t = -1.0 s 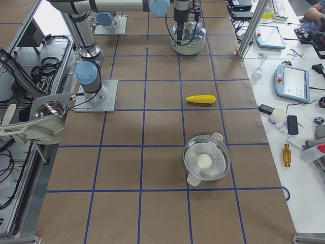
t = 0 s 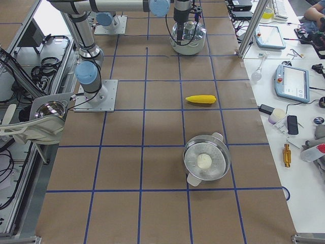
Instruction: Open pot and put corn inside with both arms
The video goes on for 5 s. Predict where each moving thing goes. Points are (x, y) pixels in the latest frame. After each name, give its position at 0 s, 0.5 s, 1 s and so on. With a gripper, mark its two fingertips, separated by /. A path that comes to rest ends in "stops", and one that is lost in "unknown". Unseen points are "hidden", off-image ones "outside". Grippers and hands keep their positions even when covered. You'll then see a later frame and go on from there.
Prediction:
yellow corn cob: (201, 99) (201, 99) (201, 99) (201, 99) (201, 99) (201, 99) (201, 99) (201, 99) (201, 99) (202, 95) (204, 83)
glass pot lid: (188, 29) (188, 29) (188, 29) (188, 29) (188, 29) (188, 29) (188, 29) (188, 29) (189, 25) (189, 19) (187, 11)
right gripper: (179, 43)/(179, 39) (179, 43)/(179, 39) (179, 43)/(179, 39) (180, 44)/(180, 40) (183, 50)/(183, 46) (186, 55)/(186, 51) (191, 73)/(191, 68) (198, 95)/(197, 90) (197, 100)/(197, 95) (198, 99)/(198, 94) (201, 87)/(200, 82)
left gripper: outside outside outside outside outside outside outside (191, 27)/(191, 24) (192, 23)/(192, 20) (192, 20)/(192, 17) outside

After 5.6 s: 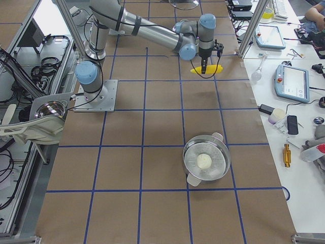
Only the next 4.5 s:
yellow corn cob: (207, 69) (194, 31) (191, 30) (190, 33) (189, 36) stops
glass pot lid: (184, 2) (180, 10) (179, 13) (179, 15) stops
right gripper: (204, 73)/(203, 69) (189, 34)/(189, 30) (187, 31)/(187, 27) (186, 32)/(186, 28) (185, 33)/(185, 29) (188, 32)/(188, 28) (190, 31)/(190, 27) (187, 36)/(187, 32) (184, 41)/(184, 37) (181, 40)/(181, 36)

